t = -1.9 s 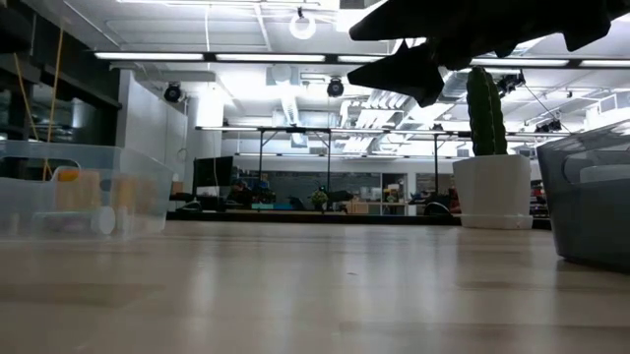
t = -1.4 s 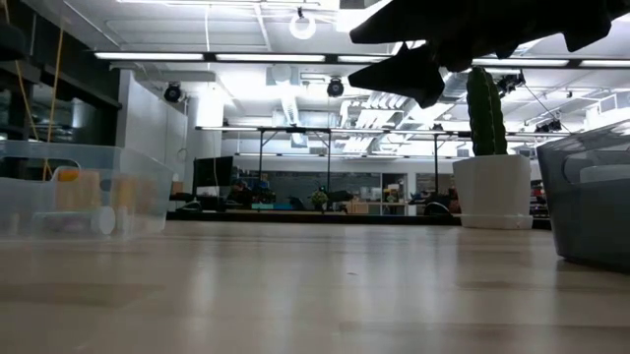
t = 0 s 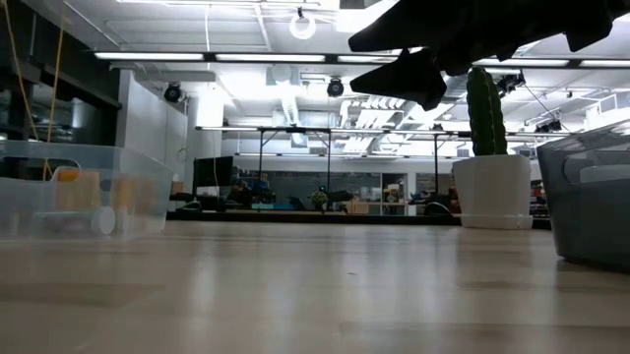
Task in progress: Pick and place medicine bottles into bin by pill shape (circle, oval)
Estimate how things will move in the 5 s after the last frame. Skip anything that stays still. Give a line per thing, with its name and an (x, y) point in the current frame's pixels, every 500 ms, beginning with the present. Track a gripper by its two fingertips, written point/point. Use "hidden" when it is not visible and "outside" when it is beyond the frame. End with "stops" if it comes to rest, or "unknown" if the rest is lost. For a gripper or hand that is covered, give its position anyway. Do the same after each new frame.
translucent green pill bottle: hidden hidden hidden (169, 41) (279, 78) (276, 45) (273, 12) (275, 7) stops
robot's left gripper: outside outside outside (161, 40)/(154, 39) (266, 76)/(266, 73) (266, 50)/(266, 38) (266, 18)/(264, 1) stops
robot's right gripper: (349, 49)/(350, 87) (349, 49)/(350, 86) (349, 50)/(350, 87) (349, 49)/(350, 87) (353, 62)/(354, 97) (351, 51)/(349, 88) (310, 22)/(313, 58) outside/(278, 42) outside/(277, 30) outside/(277, 13) outside/(276, 10)

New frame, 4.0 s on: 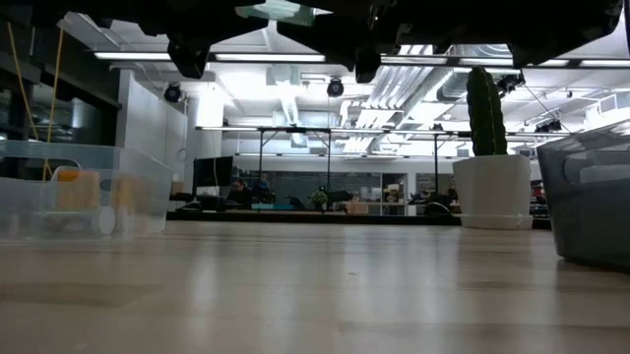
translucent green pill bottle: (279, 10) (279, 9) (279, 8) (287, 7) (349, 16) (461, 51) hidden hidden hidden hidden hidden
robot's left gripper: (269, 17)/outside (269, 17)/outside (269, 17)/outside (262, 8)/outside outside outside outside stops
robot's right gripper: outside/(277, 30) outside/(277, 13) outside/(276, 10) outside/(279, 8) (345, 6)/(349, 13) (468, 42)/(466, 53) outside outside outside outside outside

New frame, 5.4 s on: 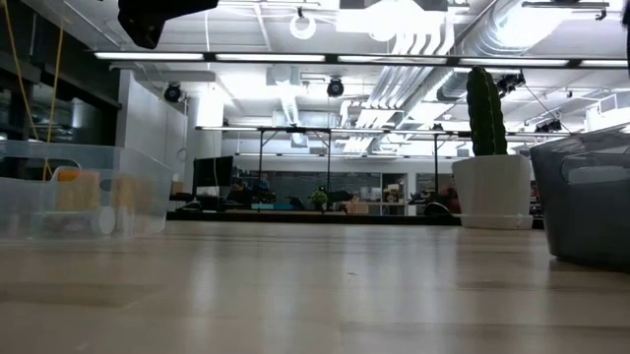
robot's right gripper: outside (461, 59)/(455, 83) outside/(394, 26) outside/(398, 27) outside/(398, 26) outside/(398, 26) outside/(398, 28) outside/(398, 28) (407, 7)/(398, 35) stops

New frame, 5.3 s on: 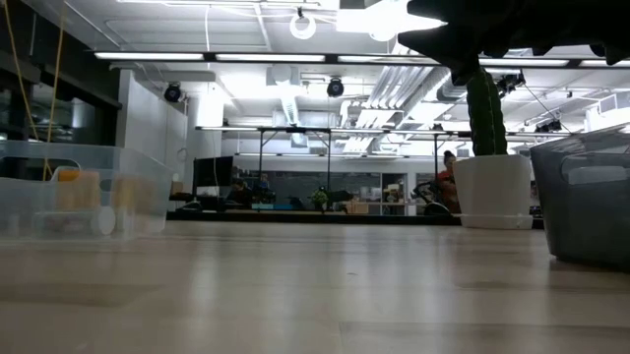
amber pill bottle with white cap: hidden hidden hidden hidden hidden hidden (148, 1) (51, 101) (45, 150) (55, 179) (71, 196)
robot's left gripper: outside outside outside outside outside outside outside (61, 96)/(47, 84) (55, 140)/(37, 139) (62, 162)/(42, 166) (86, 180)/(66, 184)
robot's right gripper: (406, 11)/(397, 38) (406, 14)/(398, 42) (406, 20)/(398, 46) (406, 20)/(398, 46) (406, 20)/(398, 46) (407, 18)/(398, 46) (407, 22)/(398, 50) stops

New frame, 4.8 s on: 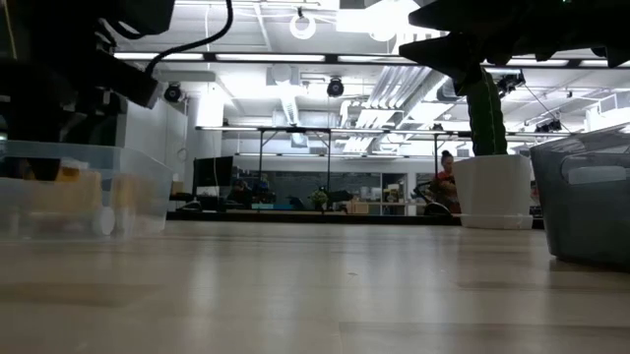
robot's left gripper: (69, 176)/(48, 181) (89, 179)/(69, 184) (88, 160)/(60, 164) (226, 9)/outside (229, 33)/outside (227, 28)/outside (227, 25)/outside (202, 1)/outside outside outside outside
robot's right gripper: (406, 23)/(398, 51) (406, 24)/(398, 52) (406, 24)/(398, 52) (406, 25)/(398, 52) (404, 24)/(398, 52) (406, 9)/(397, 38) outside/(398, 28) outside/(398, 28) outside/(398, 31) stops

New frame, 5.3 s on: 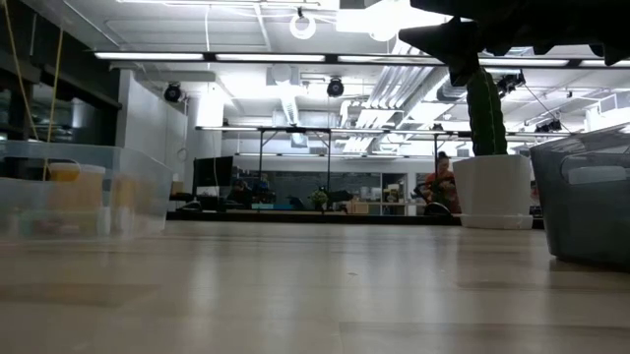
translucent green pill bottle: hidden hidden (141, 6) (196, 5) (271, 6) (273, 7) (273, 2) hidden hidden hidden hidden
robot's left gripper: outside outside (16, 10)/outside (183, 36)/(177, 31) (257, 5)/outside (255, 13)/outside (256, 2)/outside outside outside outside outside
robot's right gripper: (409, 3)/(398, 34) (408, 4)/(398, 35) (408, 4)/(398, 34) (408, 4)/(398, 34) outside/(394, 28) (316, 1)/(323, 22) outside/(306, 15) outside outside outside outside

